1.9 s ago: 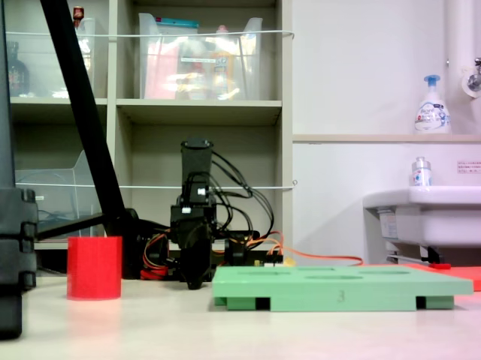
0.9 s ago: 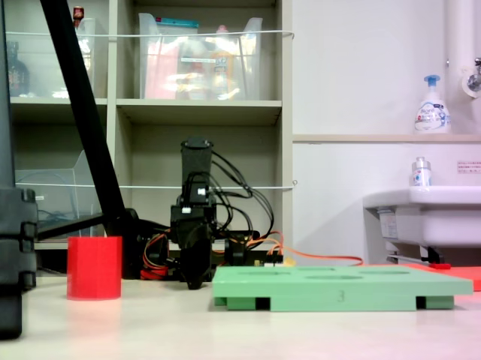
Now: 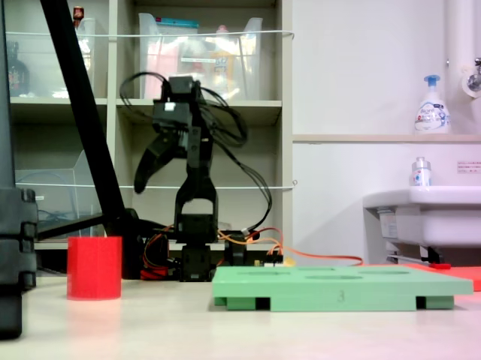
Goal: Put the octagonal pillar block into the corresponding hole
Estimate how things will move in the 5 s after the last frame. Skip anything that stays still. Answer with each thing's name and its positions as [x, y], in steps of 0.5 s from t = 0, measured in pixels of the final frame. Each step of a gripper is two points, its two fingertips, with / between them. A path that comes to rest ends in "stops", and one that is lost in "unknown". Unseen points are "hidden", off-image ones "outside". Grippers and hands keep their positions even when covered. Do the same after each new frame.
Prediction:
red octagonal pillar block: [95, 268] [95, 268] [95, 268] [95, 268] [94, 268] [106, 261] [163, 251] [219, 242] [271, 235] [305, 241] [337, 242]
black robot gripper: [138, 192]/[191, 198] [95, 189]/[154, 205] [62, 200]/[149, 234] [42, 228]/[134, 265] [47, 252]/[126, 278] [75, 249]/[139, 263] [133, 241]/[196, 248] [191, 233]/[253, 233] [243, 228]/[305, 220] [273, 235]/[336, 215] [304, 242]/[367, 219]

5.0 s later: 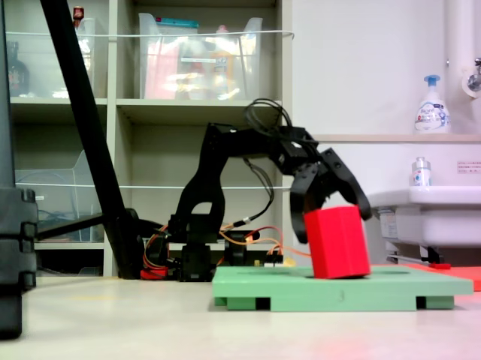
red octagonal pillar block: [337, 242] [330, 238] [327, 238] [332, 242] [336, 243] [335, 243] [333, 246] [334, 251] [335, 257] [332, 271] [333, 271]
black robot gripper: [304, 242]/[367, 219] [298, 239]/[361, 219] [295, 239]/[359, 223] [299, 239]/[364, 225] [301, 239]/[367, 228] [300, 242]/[365, 234] [298, 246]/[364, 238] [300, 250]/[365, 244] [294, 252]/[365, 251] [268, 222]/[349, 233] [278, 117]/[286, 119]

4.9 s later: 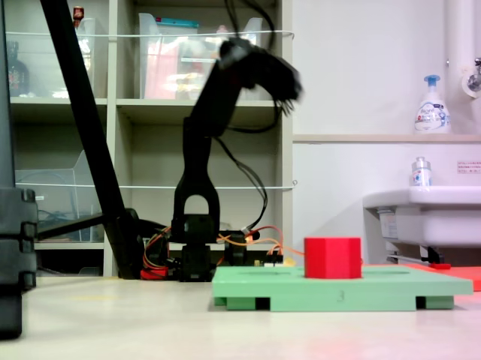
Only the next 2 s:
black robot gripper: [289, 97]/[298, 99] [230, 197]/[237, 198] [183, 277]/[188, 279] [188, 284]/[191, 284] [190, 288]/[193, 288]

